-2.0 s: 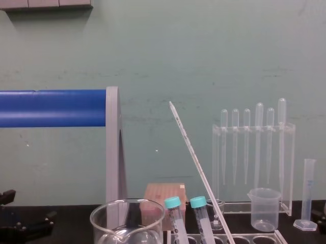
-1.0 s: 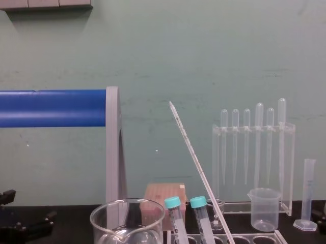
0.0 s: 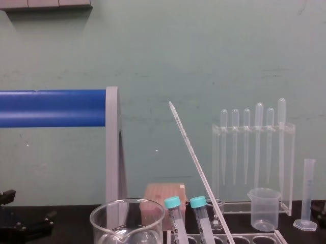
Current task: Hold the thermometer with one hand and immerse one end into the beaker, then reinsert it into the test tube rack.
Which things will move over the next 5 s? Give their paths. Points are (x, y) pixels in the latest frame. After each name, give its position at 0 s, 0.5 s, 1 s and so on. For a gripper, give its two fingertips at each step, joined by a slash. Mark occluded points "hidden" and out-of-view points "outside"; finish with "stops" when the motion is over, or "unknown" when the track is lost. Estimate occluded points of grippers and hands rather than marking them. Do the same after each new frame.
glass thermometer: (210, 192) (210, 192) (210, 192) (210, 192) (210, 192) (210, 192) (210, 192) (207, 183) (206, 145) (186, 80) (146, 58)
right gripper: (312, 209)/(325, 202) (257, 135)/(289, 131) (199, 122)/(230, 120) (175, 146)/(203, 141) (170, 150)/(197, 144) (174, 148)/(194, 144) (181, 147)/(190, 144) (184, 137)/(187, 135) (188, 93)/(191, 92) (197, 49)/(200, 49) outside

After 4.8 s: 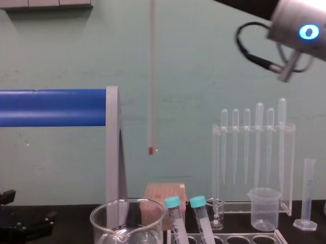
glass thermometer: (152, 39) (137, 86) (121, 133) (120, 154) (120, 168) (121, 172) stops
right gripper: outside outside (113, 80)/(117, 80) (110, 103)/(116, 102) (110, 117)/(117, 115) (110, 121)/(117, 119) stops

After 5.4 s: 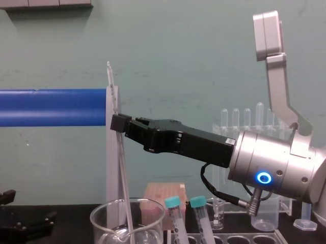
glass thermometer: (123, 172) (123, 172) (123, 173) (122, 174) (122, 174) (122, 175) (122, 175) (122, 176) (130, 127) (142, 47) (176, 74)

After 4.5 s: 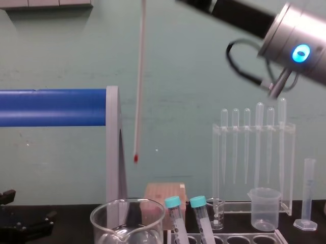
glass thermometer: (142, 47) (176, 74) (210, 101) (237, 126) (230, 152) (227, 173) (225, 179) (221, 183) (208, 192) stops
right gripper: outside outside outside (229, 66)/(235, 66) (219, 100)/(226, 98) (213, 122)/(219, 119) (210, 128)/(218, 125) (207, 130)/(217, 125) (205, 127)/(225, 119) (247, 145)/(272, 138) (303, 181)/(325, 178)

